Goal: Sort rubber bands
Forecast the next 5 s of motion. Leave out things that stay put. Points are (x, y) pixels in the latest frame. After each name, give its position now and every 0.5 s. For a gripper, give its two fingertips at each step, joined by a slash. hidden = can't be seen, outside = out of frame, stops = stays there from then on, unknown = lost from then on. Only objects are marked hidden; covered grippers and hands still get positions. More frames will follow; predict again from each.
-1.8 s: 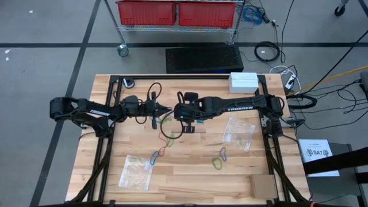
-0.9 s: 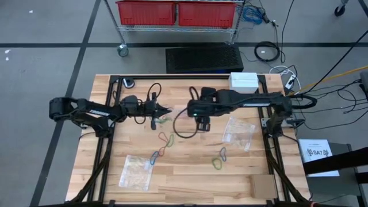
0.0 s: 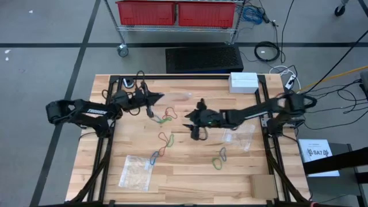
clear plastic zip bag: (177, 97) (171, 89) (171, 90) (171, 90) (171, 95) (172, 103) (173, 108) stops
robot's left gripper: (164, 94)/(164, 94) (157, 88)/(157, 88) (157, 88)/(157, 88) (157, 89)/(157, 89) (159, 92)/(159, 92) (160, 102)/(160, 102) (160, 104)/(160, 104) stops
robot's right gripper: (181, 123)/(183, 116) (167, 113)/(170, 108) (165, 114)/(168, 109) (166, 113)/(166, 113) (164, 113)/(164, 113) (166, 106)/(166, 106) stops

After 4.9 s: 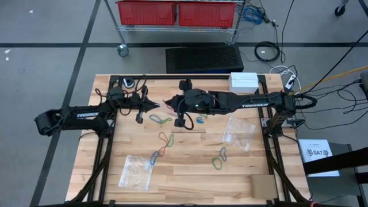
red rubber band: (168, 106) (168, 107) (168, 109) hidden hidden hidden hidden (176, 111) (177, 113) (178, 114) (179, 115)
robot's right gripper: (166, 102)/(166, 102) (166, 105)/(166, 105) (166, 107)/(166, 107) (166, 108)/(166, 108) (169, 106)/(169, 106) (169, 109)/(169, 109) (169, 109)/(170, 105) (177, 108)/(178, 101) (189, 117)/(191, 111) (185, 114)/(185, 113) (183, 111)/(183, 111)

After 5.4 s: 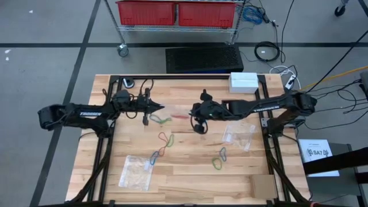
clear plastic zip bag: (178, 112) (174, 102) (171, 96) (169, 93) stops
red rubber band: (180, 116) (175, 105) (171, 98) (169, 96) (167, 96) stops
red rubber band: (163, 144) (163, 144) (163, 144) (163, 144) (163, 144) (163, 144) (163, 144) (163, 144) (163, 144) (162, 143) (160, 132)
robot's left gripper: (164, 106)/(164, 106) (161, 96)/(161, 96) (157, 91)/(157, 91) (155, 90)/(155, 90) stops
robot's right gripper: (190, 115)/(190, 113) (178, 138)/(178, 131) (168, 143)/(167, 140) (165, 147)/(165, 147) (162, 145)/(162, 143) (162, 150)/(161, 147) (162, 137)/(162, 137) (163, 136)/(164, 132) (163, 136)/(166, 130) (163, 130)/(163, 130) (159, 120)/(159, 120)

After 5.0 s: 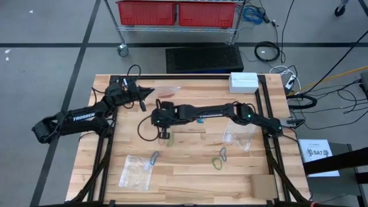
clear plastic zip bag: (167, 92) (168, 95) (170, 101) stops
red rubber band: (166, 95) (167, 98) hidden (172, 106) (173, 105) (173, 105) (172, 106) (172, 106) (172, 107) (172, 107) hidden
red rubber band: (160, 132) (160, 120) (165, 102) (166, 95) (167, 96) (167, 97) (167, 100) (168, 103) (169, 105) (169, 106) hidden
robot's left gripper: (154, 89)/(154, 89) (155, 92)/(155, 92) (157, 97)/(157, 97) stops
robot's right gripper: (159, 120)/(159, 120) (160, 104)/(160, 104) (165, 87)/(165, 87) (167, 82)/(167, 82) (169, 79)/(169, 79) (170, 78)/(170, 78) (170, 84)/(170, 84) (166, 91)/(166, 91) (170, 94)/(170, 94) (170, 99)/(170, 98) (170, 104)/(171, 98)

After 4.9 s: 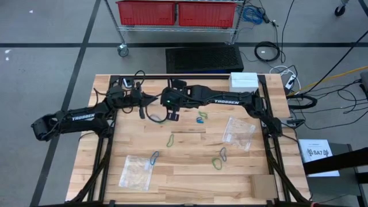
clear plastic zip bag: (170, 104) (167, 99) (164, 95) (164, 96) (179, 108) (179, 109) (179, 110) (179, 111) (177, 109) (177, 108) (179, 111)
red rubber band: hidden hidden (163, 97) (164, 98) (179, 105) (179, 104) (178, 105) (177, 105) (175, 105) (175, 104) (177, 110)
red rubber band: hidden hidden (164, 95) (165, 97) (179, 105) (179, 104) (179, 105) (178, 106) (176, 105) (176, 104) (178, 109)
robot's left gripper: (158, 98)/(158, 98) (155, 92)/(155, 92) (153, 92)/(153, 92) (165, 99)/(165, 99) (179, 111)/(179, 113) (180, 107)/(182, 113) (181, 106)/(182, 112) (175, 100)/(176, 106) (173, 97)/(174, 101) (171, 94)/(173, 99) (171, 93)/(172, 99)
robot's right gripper: (169, 103)/(170, 97) (186, 103)/(187, 98) (193, 112)/(195, 108) (198, 115)/(200, 112) (197, 117)/(200, 114) (187, 118)/(193, 115) (186, 118)/(192, 115) (187, 116)/(194, 115) (187, 106)/(188, 106) (189, 103)/(189, 103) (186, 105)/(186, 105)

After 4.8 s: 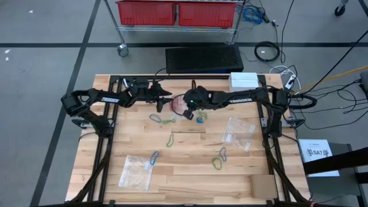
clear plastic zip bag: (179, 107) (178, 117) (180, 117) (180, 112) (180, 111) (180, 111) (180, 111) (180, 113) stops
red rubber band: (178, 105) (177, 117) (178, 119) (179, 115) (179, 114) (179, 114) (179, 114) (178, 116) stops
red rubber band: (179, 104) (178, 116) (179, 118) (179, 114) (179, 112) (180, 112) (180, 113) (180, 115) stops
green rubber band: (168, 121) (171, 126) stops
robot's left gripper: (171, 94)/(172, 99) (173, 97)/(173, 103) (174, 100)/(173, 106) (173, 101)/(172, 106) (175, 102)/(174, 107) (175, 105)/(175, 105) stops
robot's right gripper: (187, 103)/(187, 103) (184, 109)/(184, 109) (186, 108)/(186, 108) (187, 105)/(187, 105) (187, 104)/(187, 104) (187, 105)/(187, 105) (177, 110)/(178, 106) (177, 109)/(178, 106) (177, 106)/(177, 105) (182, 107)/(182, 107) (191, 108)/(191, 108)

